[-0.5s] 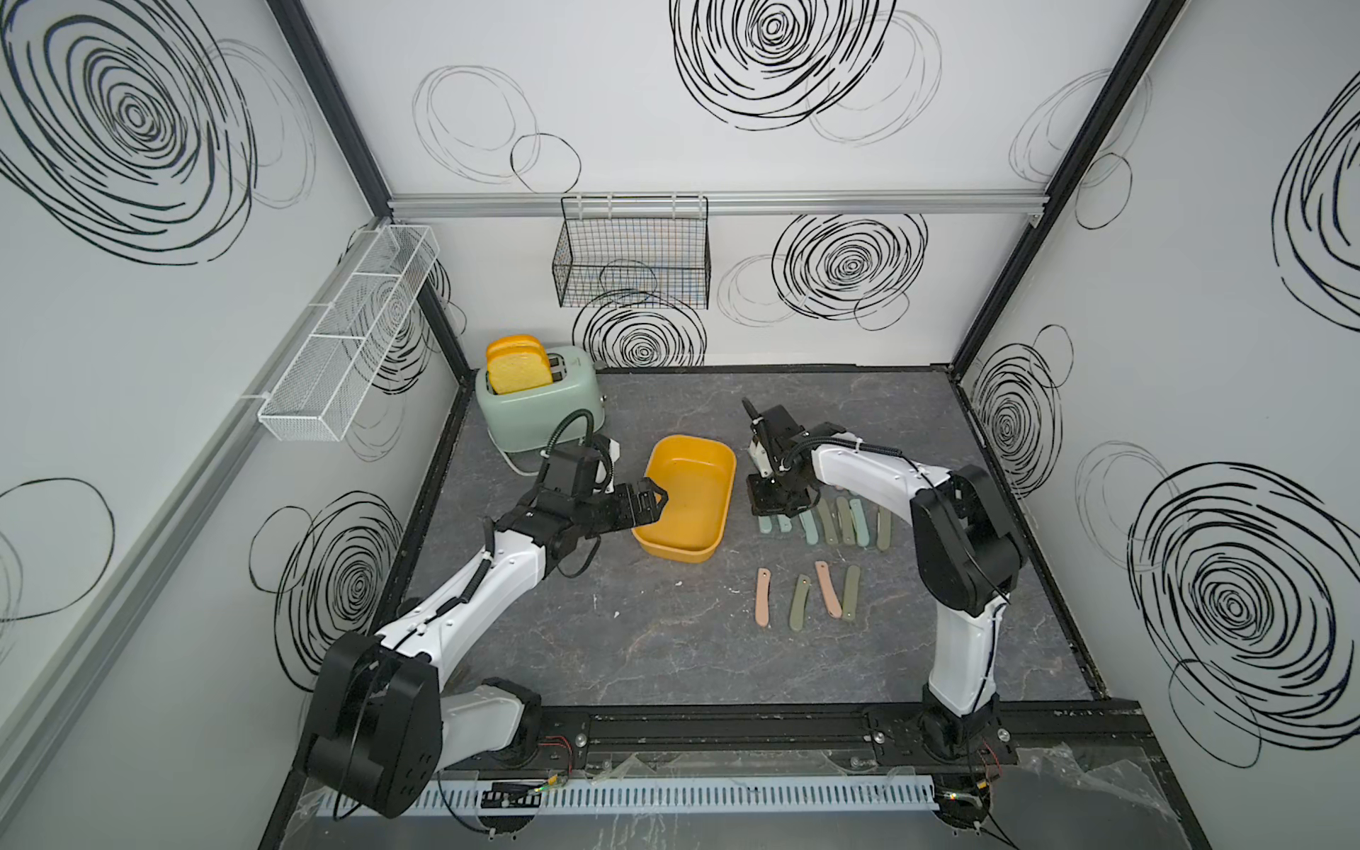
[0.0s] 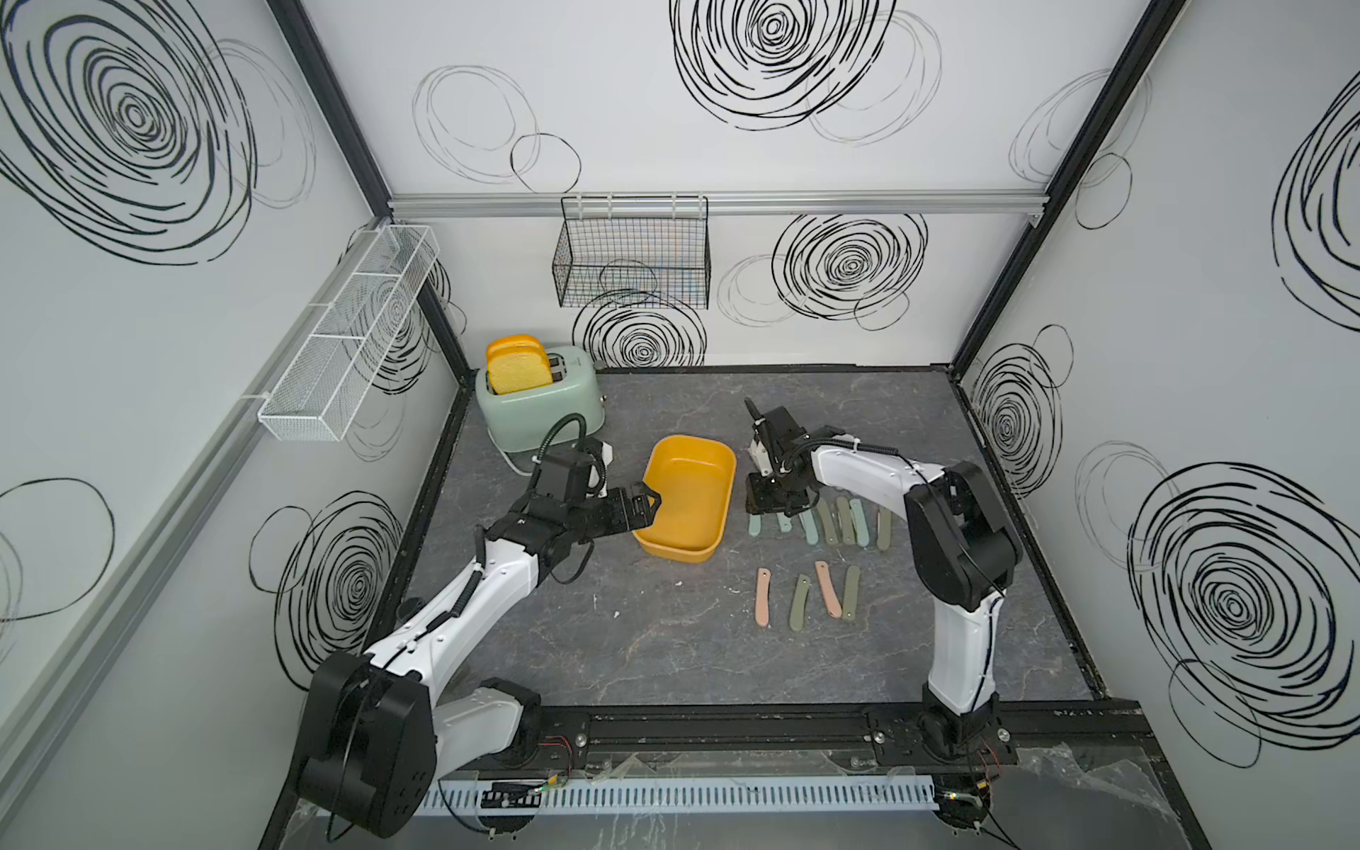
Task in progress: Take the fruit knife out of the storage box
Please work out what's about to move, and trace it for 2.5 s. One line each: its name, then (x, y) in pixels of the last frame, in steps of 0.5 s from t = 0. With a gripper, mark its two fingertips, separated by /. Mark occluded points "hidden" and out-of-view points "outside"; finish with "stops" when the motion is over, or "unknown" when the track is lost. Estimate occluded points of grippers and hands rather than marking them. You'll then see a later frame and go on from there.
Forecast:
left gripper: (661, 497)/(652, 523) (625, 495)/(620, 523) (594, 481)/(601, 515) (580, 482)/(589, 516) stops
right gripper: (748, 510)/(763, 510) (752, 495)/(765, 510) (821, 498)/(829, 517) (882, 506)/(877, 538) (879, 495)/(875, 528) (878, 484)/(873, 518)

